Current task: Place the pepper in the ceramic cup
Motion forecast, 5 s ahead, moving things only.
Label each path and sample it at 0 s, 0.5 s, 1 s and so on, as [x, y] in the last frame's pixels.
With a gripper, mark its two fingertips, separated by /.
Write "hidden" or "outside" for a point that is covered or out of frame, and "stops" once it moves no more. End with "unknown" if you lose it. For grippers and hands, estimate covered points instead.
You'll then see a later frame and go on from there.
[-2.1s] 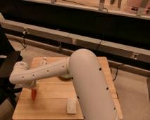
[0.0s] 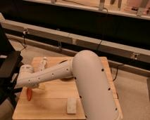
red chili pepper: [29, 94] [29, 94] [30, 94] [31, 92] [32, 89] [33, 87] [34, 85] [37, 83] [40, 81] [44, 79] [47, 77]
robot's right gripper: [44, 90]/[28, 87] [41, 92]/[24, 90] [40, 94]/[25, 93] [36, 94]/[30, 94] [34, 93]/[33, 93] [35, 88]/[34, 87] [36, 84]/[35, 84] [39, 79]/[38, 78] [41, 77]/[40, 77] [44, 73]/[43, 73] [48, 70]/[48, 70]

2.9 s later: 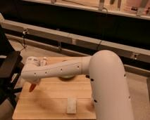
red chili pepper: [34, 85] [37, 84] [40, 82] [43, 80] [46, 78] [49, 76] [52, 74] [55, 72] [59, 70] [62, 68] [65, 66]
robot's right gripper: [36, 85]/[34, 84] [38, 80]/[37, 80] [41, 78]/[40, 77] [43, 74]/[42, 73] [47, 71]/[46, 71] [51, 69]/[50, 69] [56, 68]/[55, 68] [61, 67]/[60, 67] [62, 67]/[62, 66] [65, 66]/[65, 65] [69, 66]/[68, 65]

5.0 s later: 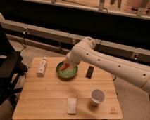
red chili pepper: [65, 66] [68, 67] [71, 69] [73, 70] [76, 71] [79, 72] [82, 73] [85, 75] [87, 76] [90, 77] [93, 78]
robot's right gripper: [69, 66]/[68, 65] [72, 66]/[71, 65] [74, 67]/[74, 66] [77, 68]/[77, 67] [81, 69]/[81, 68] [84, 71]/[83, 70] [86, 72]/[85, 71] [89, 73]/[88, 72] [91, 74]/[90, 73] [94, 76]/[93, 75] [96, 78]/[95, 77]

